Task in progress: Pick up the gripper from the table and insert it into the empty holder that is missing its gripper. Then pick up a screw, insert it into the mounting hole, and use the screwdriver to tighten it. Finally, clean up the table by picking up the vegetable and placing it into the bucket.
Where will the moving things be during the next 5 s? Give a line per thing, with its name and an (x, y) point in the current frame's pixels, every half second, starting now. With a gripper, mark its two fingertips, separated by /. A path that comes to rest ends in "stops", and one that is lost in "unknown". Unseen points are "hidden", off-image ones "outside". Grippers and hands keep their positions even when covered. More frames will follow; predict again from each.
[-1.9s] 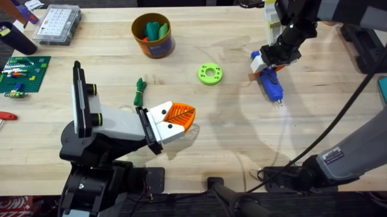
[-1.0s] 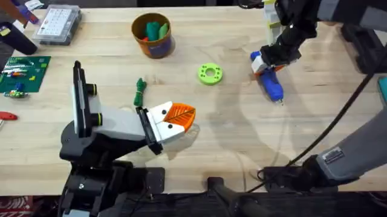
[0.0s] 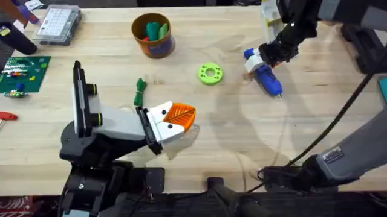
blue electric screwdriver: (264, 73) (264, 73) (264, 73) (265, 73) (266, 74) (272, 72) (293, 57) (330, 46) (365, 72) (334, 56) (320, 46)
robot's right gripper: (252, 72)/(271, 66) (250, 71)/(272, 63) (248, 66)/(269, 57) (251, 67)/(264, 61) (258, 65)/(258, 65) (262, 69)/(262, 69) (282, 43)/(282, 43) (320, 22)/(320, 22) (365, 33)/(365, 33) (340, 11)/(340, 11) outside

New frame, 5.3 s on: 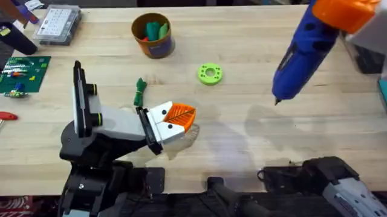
blue electric screwdriver: (311, 40) (289, 44) (258, 40) (224, 40) (194, 39) (163, 27) (153, 28) (143, 28) (133, 29) (132, 31) (132, 32)
robot's right gripper: outside outside outside (216, 6)/(216, 6) (180, 6)/(180, 6) outside outside outside outside outside outside

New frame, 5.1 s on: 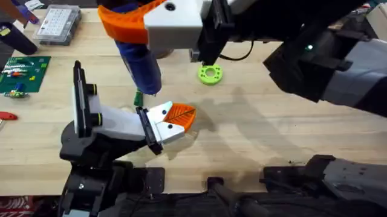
blue electric screwdriver: (132, 33) (134, 38) (137, 43) (138, 47) stops
robot's right gripper: outside (109, 17)/(109, 17) (115, 29)/(115, 29) (119, 36)/(119, 36) (118, 38)/(118, 38) (120, 41)/(120, 41) (117, 43)/(117, 43) (118, 42)/(118, 42) (120, 42)/(120, 42) (117, 34)/(117, 34) (120, 40)/(120, 40)

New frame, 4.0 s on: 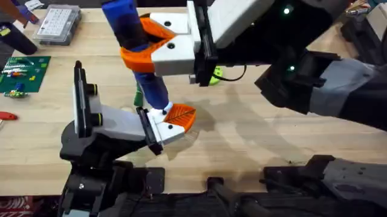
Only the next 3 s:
robot's right gripper: (120, 42)/(120, 42) (117, 34)/(117, 34) (120, 40)/(120, 40) (121, 41)/(121, 41) stops

